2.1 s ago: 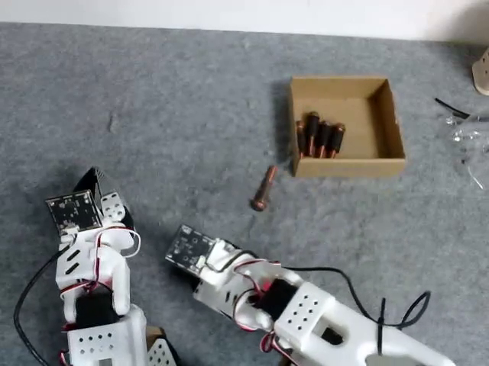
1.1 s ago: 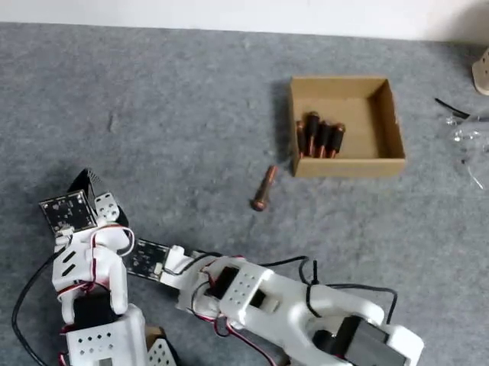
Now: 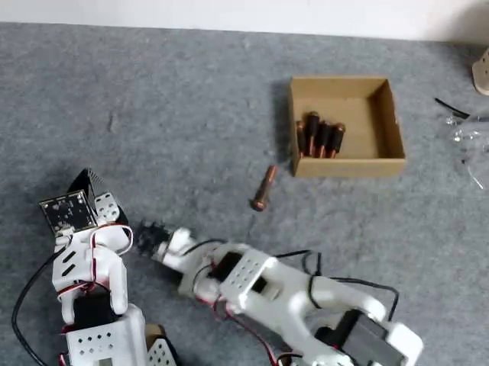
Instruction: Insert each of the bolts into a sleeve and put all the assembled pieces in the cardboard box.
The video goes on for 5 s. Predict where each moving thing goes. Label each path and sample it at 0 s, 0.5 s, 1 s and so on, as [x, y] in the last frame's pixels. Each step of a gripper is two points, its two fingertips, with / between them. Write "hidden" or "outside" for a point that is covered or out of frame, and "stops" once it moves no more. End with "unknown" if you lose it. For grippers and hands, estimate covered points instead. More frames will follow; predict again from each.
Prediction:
copper bolt: [264, 189] [264, 189] [264, 189] hidden hidden hidden hidden hidden hidden [135, 202] [134, 181]
black sleeve: hidden hidden [292, 205] [309, 197] [334, 187] stops
left gripper: [84, 169]/[89, 169] [99, 168]/[103, 168] [133, 165]/[138, 165] [196, 170]/[208, 177] [249, 173]/[272, 187] [252, 185]/[273, 195] [254, 186]/[273, 194] [258, 188]/[267, 194] [205, 194]/[211, 202] [128, 200]/[133, 209] [127, 179]/[132, 188]
right gripper: [187, 272]/[196, 259] [231, 230]/[243, 219] [283, 208]/[301, 201] [300, 198]/[319, 194] [324, 185]/[344, 184] stops

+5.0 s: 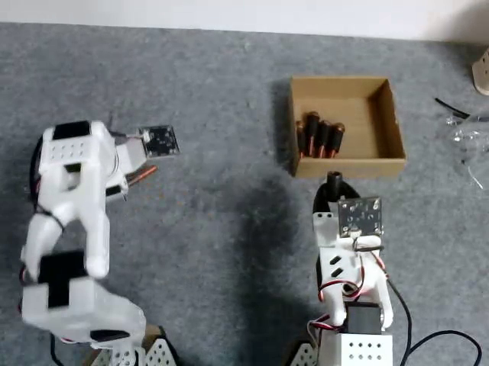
copper bolt: [134, 181] [141, 191] [141, 191] [141, 191] [141, 191] [141, 191] [140, 191] [138, 191] hidden hidden [138, 188]
left gripper: [127, 179]/[132, 188] [123, 180]/[134, 201] [124, 178]/[144, 170] [125, 184]/[152, 157] [125, 202]/[153, 171] [125, 206]/[148, 173] [135, 199]/[150, 176] [141, 206]/[162, 183] [142, 207]/[163, 185] [141, 202]/[162, 178] [139, 194]/[158, 168]

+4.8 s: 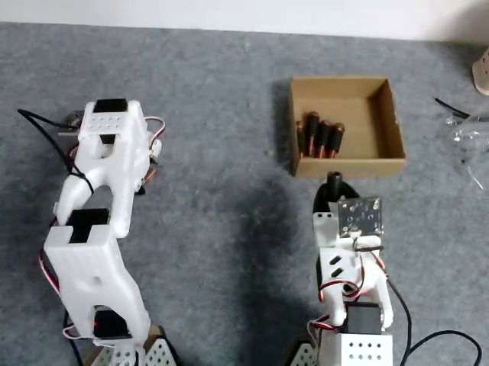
copper bolt: [138, 188] [138, 188] [135, 188] [132, 183] [131, 182] [130, 169] [129, 152] [124, 139] [104, 158] [119, 170] [137, 171]
black sleeve: [334, 187] [334, 187] [334, 187] [334, 187] [334, 187] [334, 187] [334, 187] [334, 187] [334, 187] [334, 187] [307, 193]
left gripper: [142, 193]/[160, 166] [135, 196]/[154, 171] [136, 200]/[155, 173] [131, 199]/[150, 171] [130, 199]/[148, 172] [129, 182]/[143, 161] [127, 160]/[138, 148] [121, 143]/[129, 137] [101, 163]/[112, 158] [117, 178]/[127, 174] [134, 177]/[145, 173]
right gripper: [324, 185]/[344, 184] [324, 185]/[344, 184] [324, 185]/[344, 184] [324, 185]/[344, 184] [324, 185]/[344, 184] [324, 185]/[344, 184] [324, 185]/[344, 184] [324, 185]/[344, 184] [324, 185]/[344, 184] [324, 185]/[344, 184] [297, 192]/[316, 188]

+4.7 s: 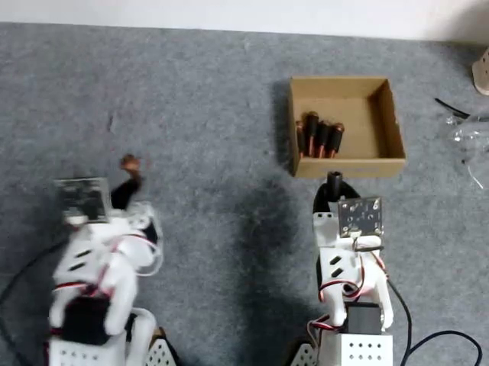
copper bolt: [134, 172] [139, 170] [143, 169] [154, 162] [178, 158] [198, 170] [202, 179] [211, 192] [219, 201] [226, 208] [231, 213]
black sleeve: [334, 187] [289, 196] [244, 206] [218, 214] [221, 216] [224, 213] [226, 212] stops
left gripper: [131, 179]/[142, 175] [136, 175]/[147, 172] [140, 172]/[151, 169] [151, 163]/[162, 160] [175, 160]/[187, 156] [194, 171]/[207, 168] [197, 180]/[210, 177] [205, 192]/[219, 190] [195, 191]/[223, 188] [180, 188]/[226, 182] [171, 185]/[228, 179]
right gripper: [324, 185]/[344, 184] [279, 197]/[297, 191] [234, 209]/[250, 198] [208, 218]/[223, 204] [211, 220]/[226, 206] [215, 218]/[229, 203] [216, 217]/[231, 202] stops

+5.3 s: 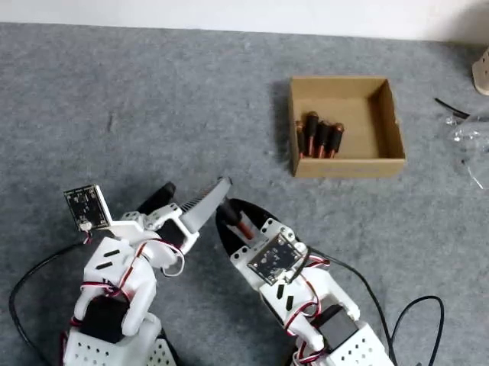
copper bolt: [231, 213] [244, 204] [271, 192] [293, 183] hidden hidden hidden hidden hidden hidden hidden
black sleeve: [228, 210] [242, 201] [269, 189] [295, 172] [314, 135] [332, 98] hidden hidden hidden hidden hidden
left gripper: [172, 185]/[228, 179] [118, 175]/[158, 143] [124, 172]/[145, 158] [128, 169]/[134, 170] stops
right gripper: [219, 215]/[234, 201] [232, 204]/[248, 191] [259, 190]/[276, 179] [285, 172]/[303, 163] [305, 136]/[324, 130] [326, 100]/[345, 97] [345, 124]/[363, 124] [355, 138]/[376, 140] [344, 140]/[375, 139] [323, 159]/[360, 151] [317, 178]/[350, 172]

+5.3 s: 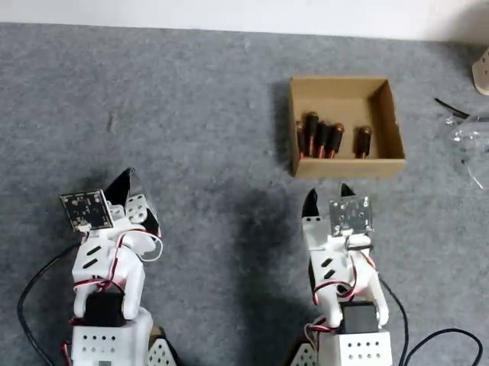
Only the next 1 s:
left gripper: [128, 169]/[134, 170] [134, 221]/[139, 223] [134, 260]/[139, 262]
right gripper: [313, 190]/[344, 184] [309, 226]/[344, 221] [308, 255]/[344, 251]

